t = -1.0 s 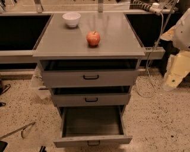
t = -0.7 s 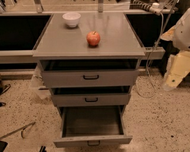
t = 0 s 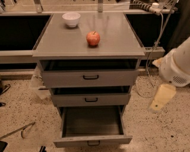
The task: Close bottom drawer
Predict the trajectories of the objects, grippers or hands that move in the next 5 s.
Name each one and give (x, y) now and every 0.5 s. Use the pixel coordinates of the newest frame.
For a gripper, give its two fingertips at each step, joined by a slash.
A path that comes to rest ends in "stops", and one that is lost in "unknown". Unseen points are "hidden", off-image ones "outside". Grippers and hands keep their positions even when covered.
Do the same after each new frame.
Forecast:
robot gripper with yellow fingers: (153, 63)/(151, 110) (147, 87)/(144, 117) (142, 99)/(143, 107) (136, 109)/(136, 116) (129, 120)/(129, 125) (113, 131)/(113, 134) (109, 133)/(109, 136) (106, 134)/(106, 137) (101, 133)/(101, 136) (99, 139)/(98, 142) (98, 142)/(97, 144)

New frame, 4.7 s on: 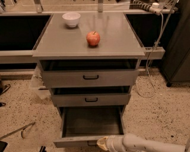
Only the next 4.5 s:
grey drawer with black handle: (93, 126) (93, 126) (93, 126) (93, 125) (93, 121) (93, 121) (93, 118) (92, 113) (92, 111) (92, 110)
robot gripper with yellow fingers: (98, 141)/(97, 144) (98, 142)/(97, 144) (97, 143)/(97, 145) (97, 142)/(97, 144) (97, 140)/(97, 142) (97, 134)/(97, 136) (96, 130)/(96, 132) (96, 125)/(96, 127) (96, 120)/(96, 122) (97, 117)/(97, 118)

